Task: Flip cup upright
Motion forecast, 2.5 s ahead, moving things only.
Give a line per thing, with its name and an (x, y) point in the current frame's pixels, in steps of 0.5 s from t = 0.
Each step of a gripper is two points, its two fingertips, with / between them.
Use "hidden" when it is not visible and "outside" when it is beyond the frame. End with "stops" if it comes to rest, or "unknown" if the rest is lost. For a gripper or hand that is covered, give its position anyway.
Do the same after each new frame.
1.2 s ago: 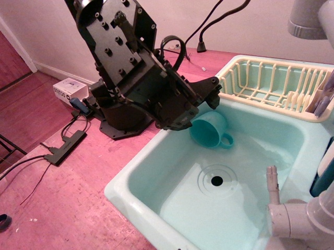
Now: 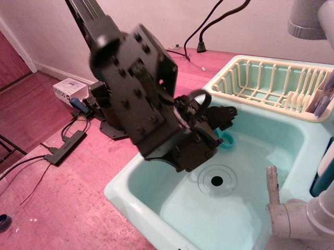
black robot gripper: (191, 147)/(224, 129) (197, 139)/(227, 121) (196, 136)/(228, 120) (198, 126)/(232, 111) (191, 112)/(231, 92) (183, 101)/(229, 77)

